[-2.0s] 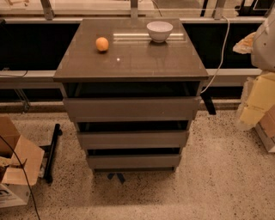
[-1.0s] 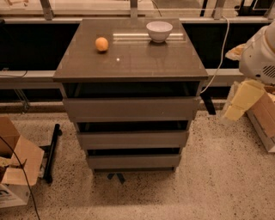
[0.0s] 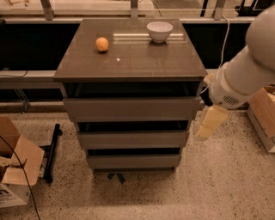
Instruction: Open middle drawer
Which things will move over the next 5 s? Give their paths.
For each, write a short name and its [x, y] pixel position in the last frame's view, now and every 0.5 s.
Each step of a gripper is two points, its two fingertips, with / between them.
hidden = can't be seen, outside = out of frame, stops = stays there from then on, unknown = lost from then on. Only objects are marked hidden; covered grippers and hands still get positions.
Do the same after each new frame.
robot gripper: [201, 138]/[196, 132] [189, 145]/[186, 139] [178, 151]/[175, 146] [167, 158]/[165, 153] [157, 165]/[156, 161] [154, 164]/[153, 160] [153, 162]/[152, 158] [152, 160]/[151, 156] [150, 157]/[150, 153] [151, 152]/[150, 148] [149, 149]/[149, 145]

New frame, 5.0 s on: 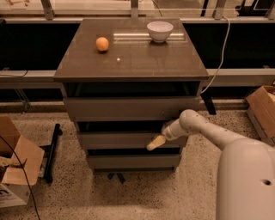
robot gripper: [149, 149]/[149, 145] [148, 146]/[148, 142] [151, 142]/[151, 138] [151, 143]/[151, 139] [150, 144]/[150, 140] [150, 150]/[150, 146] [156, 154]/[155, 150] [155, 160]/[154, 156] [154, 167]/[153, 163] [152, 171]/[151, 166] [149, 170]/[147, 165]

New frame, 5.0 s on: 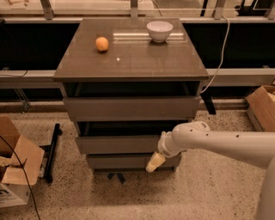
robot gripper: [149, 170]/[147, 165] [150, 164]/[148, 160] [153, 155]/[152, 151] [154, 152]/[154, 148] [155, 150]/[154, 147] [155, 149]/[154, 145] [155, 144]/[154, 140] [154, 142]/[153, 138] [155, 141]/[153, 138] [154, 144]/[153, 141] [153, 151]/[152, 148]

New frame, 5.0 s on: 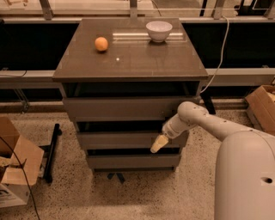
robot gripper: [153, 151]/[152, 148] [153, 153]/[152, 149] [153, 154]/[152, 150] [153, 154]/[152, 150] [153, 153]/[153, 150] [156, 148]/[156, 145] [157, 147]/[156, 143] [157, 147]/[156, 143] [157, 147]/[156, 143] [157, 147]/[156, 144] [155, 150]/[154, 147]

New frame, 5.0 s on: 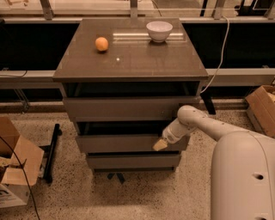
gray drawer: [133, 141] [133, 141] [133, 142] [133, 144] [133, 147] [133, 147] [133, 147] [133, 149] [133, 150] stops
robot gripper: [155, 150]/[154, 147] [154, 153]/[153, 149] [156, 151]/[154, 148] [157, 154]/[156, 150] [159, 157]/[157, 153] [158, 164]/[157, 160] [159, 170]/[158, 166] [161, 170]/[160, 166] [165, 167]/[163, 163] [166, 170]/[164, 166] [167, 170]/[165, 166]

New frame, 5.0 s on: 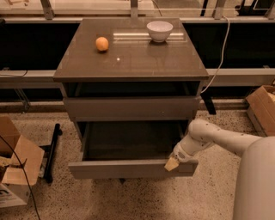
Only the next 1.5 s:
robot gripper: [167, 170]/[165, 166] [165, 176]/[163, 172] [165, 185]/[164, 181] [167, 190]/[166, 186]

